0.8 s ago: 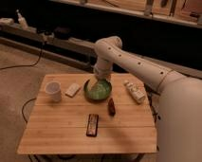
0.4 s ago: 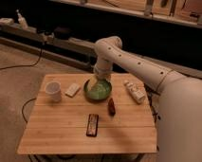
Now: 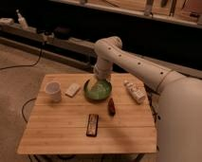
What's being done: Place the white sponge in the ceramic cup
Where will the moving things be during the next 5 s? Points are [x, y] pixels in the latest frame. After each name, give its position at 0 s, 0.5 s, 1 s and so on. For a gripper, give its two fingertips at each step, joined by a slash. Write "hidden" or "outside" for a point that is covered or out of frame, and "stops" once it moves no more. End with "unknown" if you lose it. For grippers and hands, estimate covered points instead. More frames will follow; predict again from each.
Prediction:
robot's right gripper: [92, 91]/[108, 82] [92, 91]/[108, 82] [92, 91]/[108, 82] [92, 91]/[108, 81] [91, 86]/[100, 72] [89, 83]/[93, 65] [89, 83]/[91, 65] [79, 86]/[76, 70] [76, 86]/[70, 72] [74, 89]/[67, 76] [75, 94]/[68, 82]

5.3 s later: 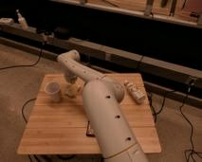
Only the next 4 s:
white sponge: [73, 90] [73, 90] [73, 87] [73, 71] [61, 70] [51, 76] [50, 80] [51, 83] [51, 84]
robot's right gripper: [75, 96]/[69, 83] [76, 96]/[71, 87] [75, 94]/[71, 86] [76, 75]/[74, 67] [63, 74]/[57, 66] [54, 82]/[48, 75] [54, 88]/[46, 77] [57, 91]/[48, 78] [58, 91]/[50, 78]

